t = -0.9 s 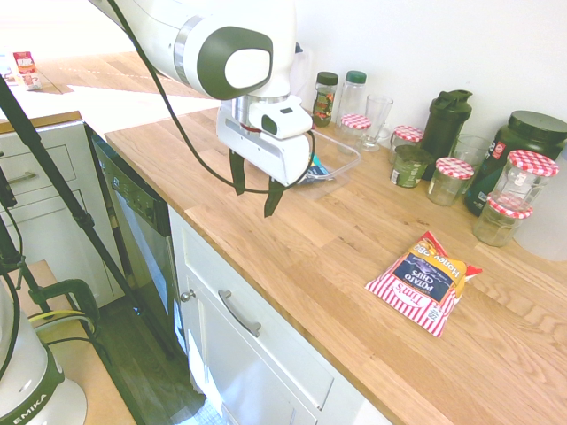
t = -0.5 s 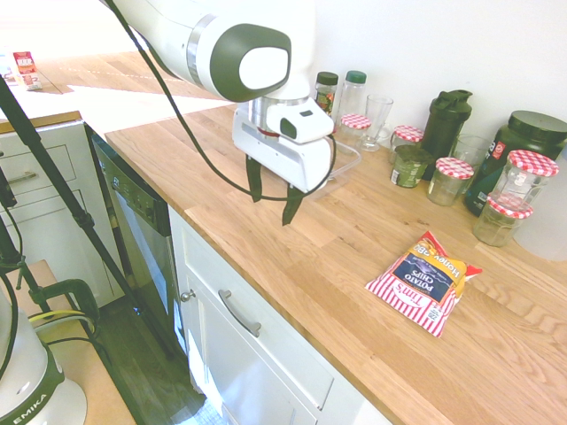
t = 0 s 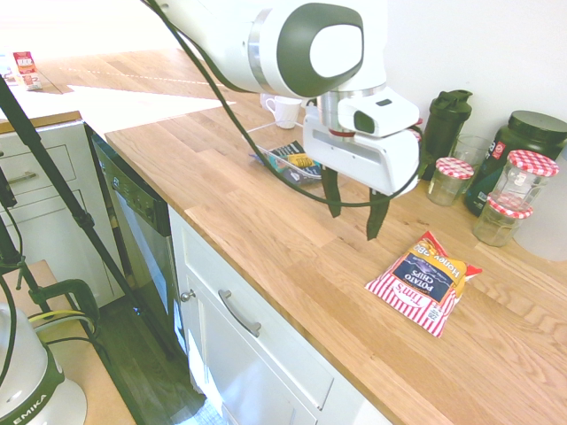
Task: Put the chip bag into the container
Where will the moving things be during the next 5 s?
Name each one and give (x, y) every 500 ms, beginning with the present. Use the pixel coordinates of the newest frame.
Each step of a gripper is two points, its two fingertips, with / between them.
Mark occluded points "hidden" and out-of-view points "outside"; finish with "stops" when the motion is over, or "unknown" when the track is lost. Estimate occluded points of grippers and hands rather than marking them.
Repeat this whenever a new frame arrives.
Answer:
red and white striped chip bag: (423, 282) (423, 282) (423, 282) (424, 283) (426, 285) (429, 285) (413, 232) (360, 157) (306, 127) (287, 136) (289, 150)
robot gripper with black fingers: (336, 217)/(370, 240) (388, 235)/(426, 253) (395, 240)/(433, 256) (401, 249)/(431, 262) (409, 258)/(425, 267) (416, 260)/(423, 265) (405, 208)/(410, 210) (353, 136)/(358, 137) (300, 108)/(305, 107) (282, 120)/(287, 119) (283, 137)/(288, 136)

